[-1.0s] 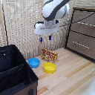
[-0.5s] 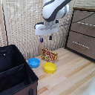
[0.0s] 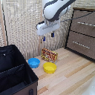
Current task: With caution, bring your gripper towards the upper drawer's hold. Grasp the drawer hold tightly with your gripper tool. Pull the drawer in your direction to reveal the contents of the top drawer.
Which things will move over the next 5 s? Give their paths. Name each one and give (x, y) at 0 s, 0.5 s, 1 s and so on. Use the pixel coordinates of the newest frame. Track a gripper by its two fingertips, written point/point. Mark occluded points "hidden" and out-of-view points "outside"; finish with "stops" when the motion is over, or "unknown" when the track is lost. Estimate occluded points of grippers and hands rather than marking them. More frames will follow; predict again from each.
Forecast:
gripper: (53, 37)/(45, 40) (55, 35)/(48, 39) (56, 34)/(50, 39) (57, 33)/(51, 39) (57, 30)/(53, 38) (59, 30)/(56, 38) (63, 25)/(61, 34) (72, 21)/(70, 31) (77, 20)/(76, 29) (85, 19)/(84, 28) (94, 19)/(91, 28)

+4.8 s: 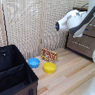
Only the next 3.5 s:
brown fabric drawer with beaded handle: (87, 23) (87, 23) (87, 23) (86, 24) (84, 26) (82, 27) (81, 28) (81, 28)
gripper: (91, 19)/(89, 28) outside/(94, 29) outside outside (91, 26)/(91, 28) (86, 28)/(86, 30) (83, 29)/(83, 31) (84, 28)/(83, 32)

